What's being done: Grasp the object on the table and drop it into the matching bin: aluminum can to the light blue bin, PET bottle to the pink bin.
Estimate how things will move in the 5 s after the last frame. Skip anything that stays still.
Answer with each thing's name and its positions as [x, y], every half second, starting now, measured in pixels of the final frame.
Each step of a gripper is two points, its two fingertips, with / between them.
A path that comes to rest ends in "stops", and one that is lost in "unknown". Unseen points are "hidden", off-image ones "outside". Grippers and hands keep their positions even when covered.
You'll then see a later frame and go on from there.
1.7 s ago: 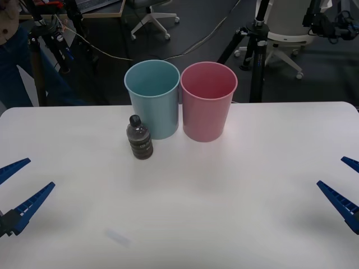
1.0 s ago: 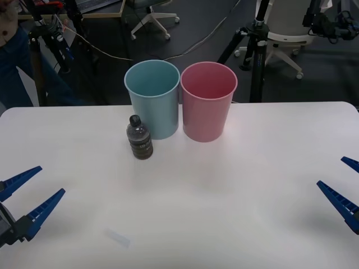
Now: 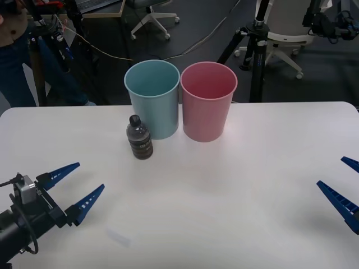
robot's left gripper: [101, 186]/[78, 165] [112, 180]/[91, 160] [127, 169]/[106, 151] [134, 161]/[113, 144] [143, 153]/[120, 138] [150, 147]/[126, 134] [158, 142]/[134, 130] [161, 140]/[137, 128] [160, 140]/[137, 128] [152, 135]/[145, 132] [148, 139]/[142, 136]

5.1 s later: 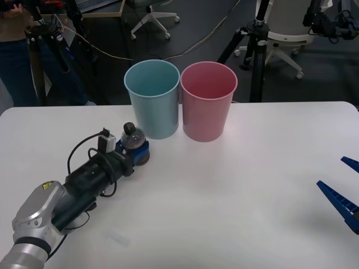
PET bottle with black cap: [135, 145] [123, 150] [112, 156] [109, 141] [111, 134] [123, 115] [156, 78] [191, 44] [203, 34] [209, 38] [215, 42]
robot's left gripper: [146, 140]/[140, 137] [131, 149]/[125, 145] [124, 151]/[117, 147] [122, 135]/[115, 131] [125, 130]/[118, 126] [138, 113]/[131, 108] [173, 78]/[166, 74] [208, 40]/[200, 37] [217, 32]/[209, 30] [222, 37]/[214, 35] [228, 42]/[220, 40]

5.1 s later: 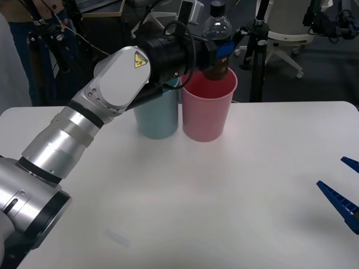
robot's left gripper: [229, 43]/[222, 40] [239, 45]/[214, 38] [244, 46]/[212, 37] [244, 43]/[213, 35] [230, 43]/[202, 32] [200, 49]/[178, 34] [167, 59]/[147, 42] [120, 90]/[101, 66] [78, 117]/[57, 90] [49, 138]/[25, 116] [50, 164]/[25, 140]

